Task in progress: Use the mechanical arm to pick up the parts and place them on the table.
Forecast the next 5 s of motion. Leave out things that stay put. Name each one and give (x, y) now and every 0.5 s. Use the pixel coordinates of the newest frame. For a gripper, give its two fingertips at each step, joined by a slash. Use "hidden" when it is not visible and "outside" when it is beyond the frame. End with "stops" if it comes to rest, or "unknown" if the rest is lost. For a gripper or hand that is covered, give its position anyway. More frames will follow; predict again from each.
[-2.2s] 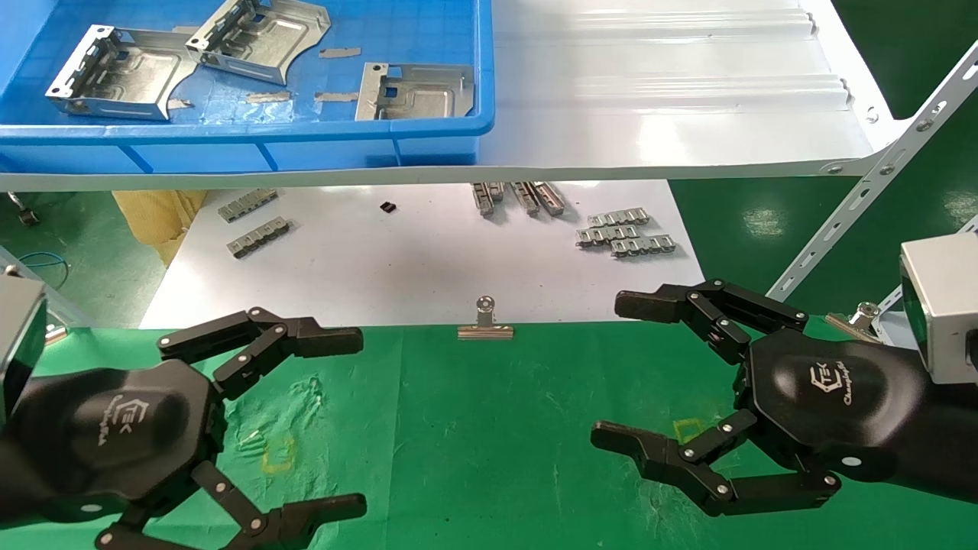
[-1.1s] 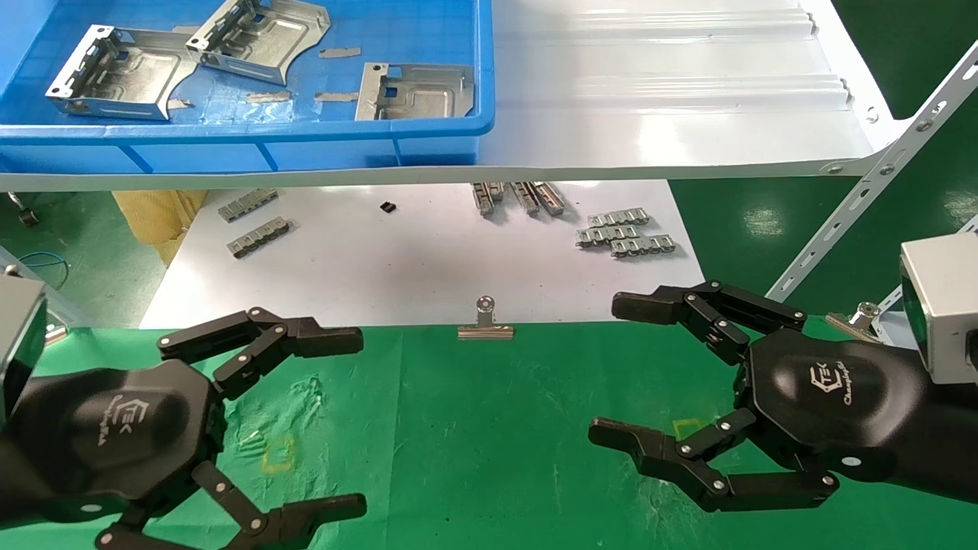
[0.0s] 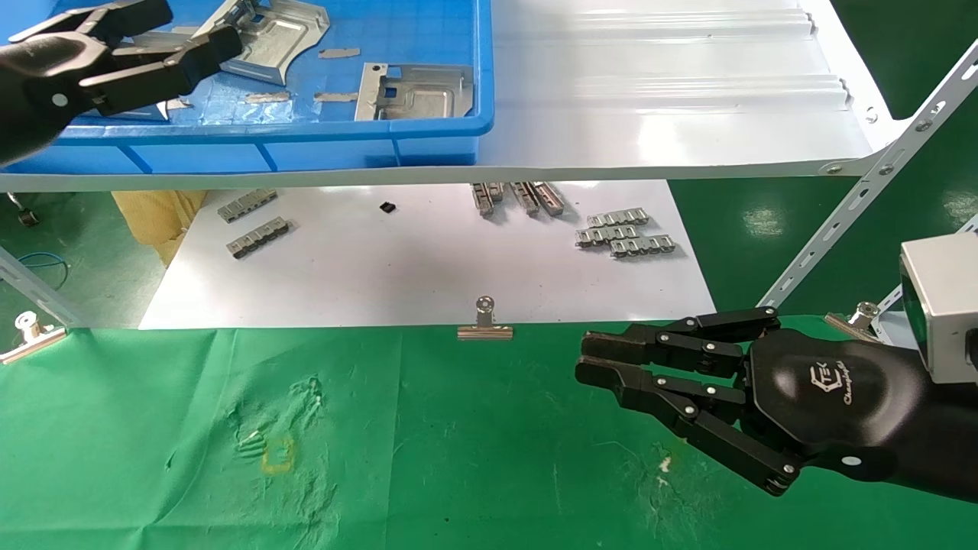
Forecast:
stamped silver metal bracket: (122, 72) (122, 72) (122, 72) (122, 72) (122, 72) (122, 72) (119, 70) (105, 35) (163, 61) (239, 103) (260, 242)
left gripper: (168, 11)/(238, 41) (126, 2)/(189, 20) (95, 2)/(141, 11) (49, 18)/(90, 23) (64, 44)/(105, 47) (73, 64)/(108, 67) (86, 61)/(99, 64) (72, 27)/(85, 30) (130, 35)/(145, 44) (208, 54)/(223, 70) (247, 176)/(256, 198)

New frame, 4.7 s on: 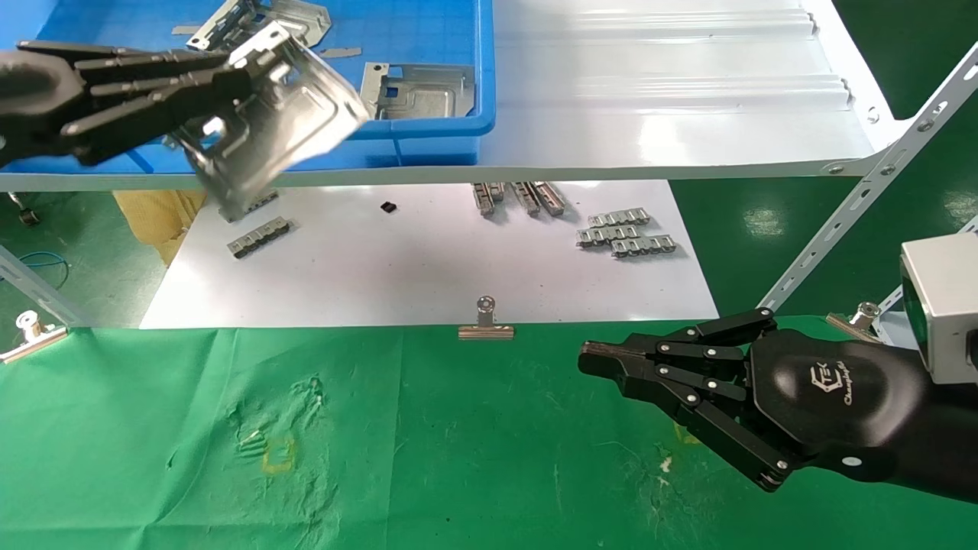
stamped silver metal bracket: (269, 119) (254, 324) (234, 496) (231, 502) (248, 486) (258, 472) (263, 464) stops
left gripper: (238, 61)/(254, 81) (253, 252)/(258, 276) (258, 417)/(255, 444) (253, 437)/(250, 460) (268, 427)/(265, 448) (278, 415)/(276, 436) (284, 393)/(282, 429) (295, 363)/(295, 433) (313, 346)/(317, 447) (332, 328)/(339, 461) (344, 330)/(350, 473)
right gripper: (582, 351)/(579, 362) (582, 351)/(579, 362) (582, 351)/(579, 362) (582, 351)/(579, 362) (582, 351)/(579, 362) (582, 351)/(579, 362) (582, 351)/(579, 362) (582, 350)/(579, 364) (583, 345)/(577, 369) (584, 341)/(576, 374) (599, 322)/(583, 404)

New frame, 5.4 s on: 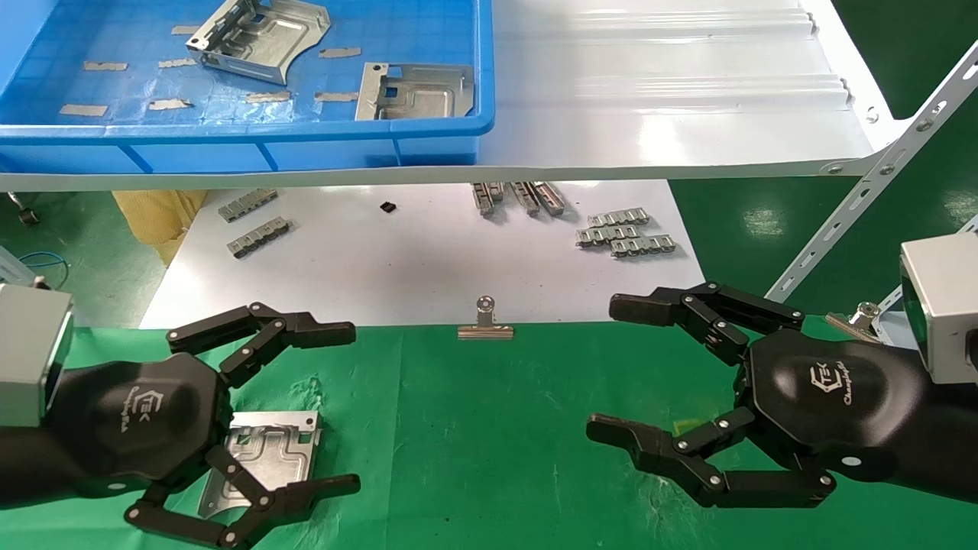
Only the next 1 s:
left gripper: (355, 332)/(359, 483) (362, 341)/(365, 504) (362, 342)/(365, 509)

